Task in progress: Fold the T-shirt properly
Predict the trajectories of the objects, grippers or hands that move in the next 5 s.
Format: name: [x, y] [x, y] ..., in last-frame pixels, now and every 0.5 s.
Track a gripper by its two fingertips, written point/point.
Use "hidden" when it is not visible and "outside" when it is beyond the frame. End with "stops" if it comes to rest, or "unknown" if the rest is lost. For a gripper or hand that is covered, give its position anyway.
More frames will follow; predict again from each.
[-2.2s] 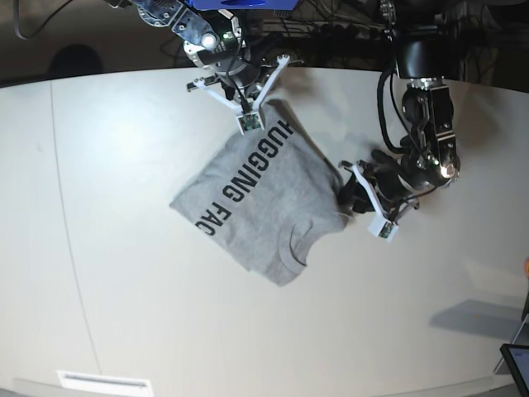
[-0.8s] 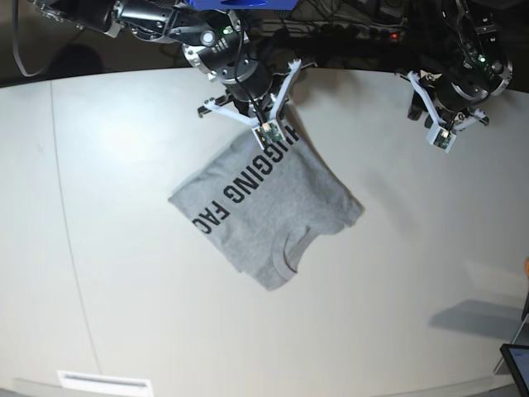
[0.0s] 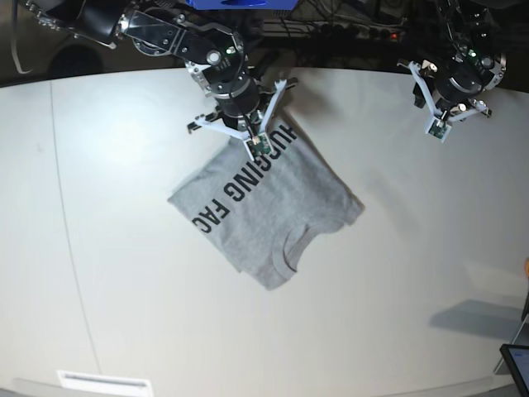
grey printed T-shirt: [266, 197] [266, 195] [266, 195] [266, 195] [266, 195] [261, 196] [254, 198] [236, 208] [226, 215] stops
robot's left gripper: [429, 105]/[415, 97] [426, 113]/[412, 105] [384, 150]/[370, 143] [374, 152]/[361, 145] [372, 168]/[359, 161] [361, 189]/[348, 183] [335, 217]/[323, 210] [300, 240]/[288, 234] [274, 254]/[262, 247] [326, 247]/[314, 239] [368, 255]/[354, 246]
robot's right gripper: [258, 138]/[258, 138] [263, 163]/[262, 163] [155, 254]/[154, 253] [147, 239]/[146, 239] [165, 226]/[165, 226] [171, 203]/[171, 203] [183, 190]/[182, 190] [186, 178]/[185, 178] [185, 171]/[184, 171] [149, 175]/[148, 175] [154, 173]/[154, 173]

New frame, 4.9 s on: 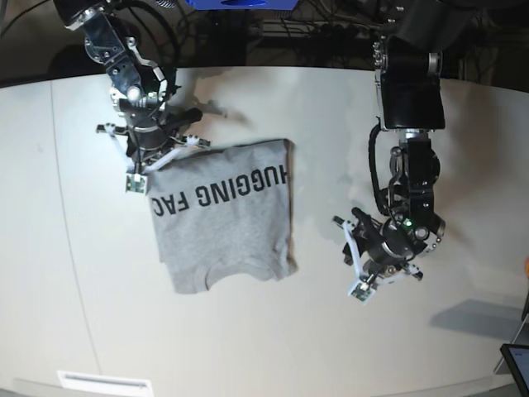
robot's left gripper: [360, 263]/[348, 254] [315, 243]/[301, 233] [240, 180]/[227, 168] [254, 169]/[243, 157] [290, 211]/[275, 200] [349, 204]/[333, 195] [354, 137]/[350, 134] [347, 65]/[343, 62] [336, 8]/[333, 7] [305, 2]/[303, 2] [304, 15]/[301, 14]
robot's right gripper: [159, 166]/[158, 166] [181, 180]/[180, 180] [176, 188]/[176, 188] [169, 176]/[169, 176] [177, 205]/[176, 205] [123, 224]/[122, 224] [48, 131]/[48, 131] [38, 51]/[37, 51] [78, 6]/[77, 7] [134, 24]/[134, 24] [168, 34]/[167, 34]

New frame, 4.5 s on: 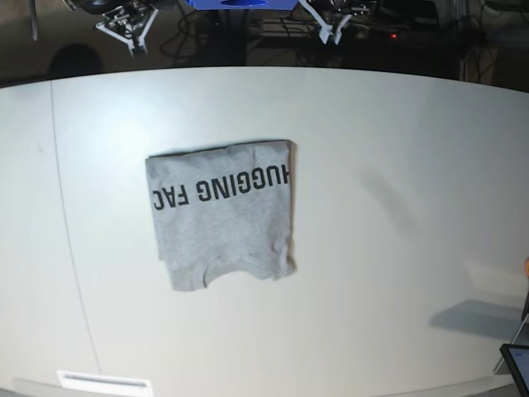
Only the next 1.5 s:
robot's left gripper: [305, 2]/[303, 2] [304, 15]/[301, 14] [302, 16]/[300, 16] [301, 21]/[299, 21]
robot's right gripper: [134, 24]/[134, 24] [168, 34]/[167, 34] [164, 28]/[164, 28] [166, 35]/[165, 35]

